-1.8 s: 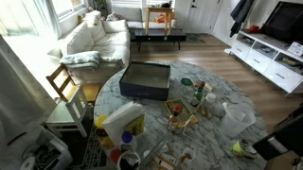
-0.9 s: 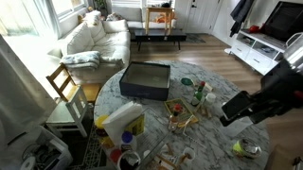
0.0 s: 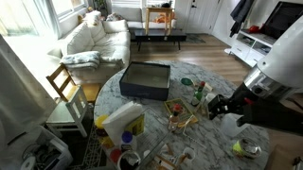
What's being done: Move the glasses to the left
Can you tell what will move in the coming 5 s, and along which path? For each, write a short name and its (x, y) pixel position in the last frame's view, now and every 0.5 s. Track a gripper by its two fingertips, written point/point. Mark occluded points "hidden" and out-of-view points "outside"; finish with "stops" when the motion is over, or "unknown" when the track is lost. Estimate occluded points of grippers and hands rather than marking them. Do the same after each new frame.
white-framed glasses: (191, 132) (191, 132) (191, 132) (191, 132) (191, 132) (190, 131) (189, 129) (187, 127) (186, 124) (184, 121) (184, 107)
gripper: (236, 123)/(211, 118) (220, 125)/(200, 116) (214, 130)/(196, 121) (213, 132)/(196, 123) (207, 128)/(192, 118) (195, 131)/(183, 119) (191, 123)/(187, 119) (190, 120)/(189, 118) (187, 116)/(186, 115) (191, 113)/(190, 111) (188, 101)/(188, 98)

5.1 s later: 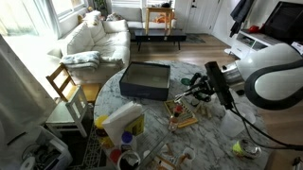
white-framed glasses: (185, 102) (183, 101) (172, 99) (162, 101) (157, 104) (155, 108) (152, 106) (152, 105) (152, 106) (151, 106) (146, 109)
gripper: (185, 96)/(185, 94) (185, 95)/(184, 93) (172, 91)/(171, 89) (161, 91)/(161, 88) (159, 92)/(159, 90) (156, 97)/(156, 95) (153, 94)/(152, 92) (153, 94)/(152, 92) (152, 96)/(151, 93) (152, 92)/(151, 90) (152, 96)/(151, 93)

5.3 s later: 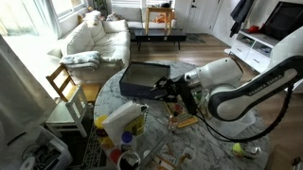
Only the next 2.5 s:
gripper: (155, 98)/(151, 92) (159, 97)/(150, 83) (159, 99)/(146, 85) (165, 97)/(148, 85) (168, 86)/(151, 75) (171, 81)/(154, 70)

